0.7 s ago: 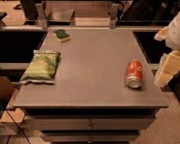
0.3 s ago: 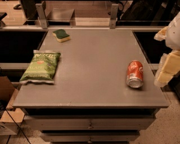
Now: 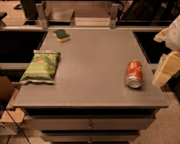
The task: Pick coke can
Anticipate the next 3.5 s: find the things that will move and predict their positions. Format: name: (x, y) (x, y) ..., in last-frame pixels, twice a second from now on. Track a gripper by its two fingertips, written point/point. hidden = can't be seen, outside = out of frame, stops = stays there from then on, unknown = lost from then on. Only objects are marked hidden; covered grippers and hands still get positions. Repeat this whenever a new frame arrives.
red coke can: (134, 74) (135, 74) (135, 74) (134, 74) (134, 74) (135, 73) (135, 57) (135, 41)
robot gripper: (156, 85)/(154, 39) (145, 86)/(147, 45) (139, 86)/(141, 51) (135, 86)/(137, 56) (130, 86)/(132, 61) (131, 85)/(133, 63) (132, 70)/(132, 46) (133, 56)/(131, 29)

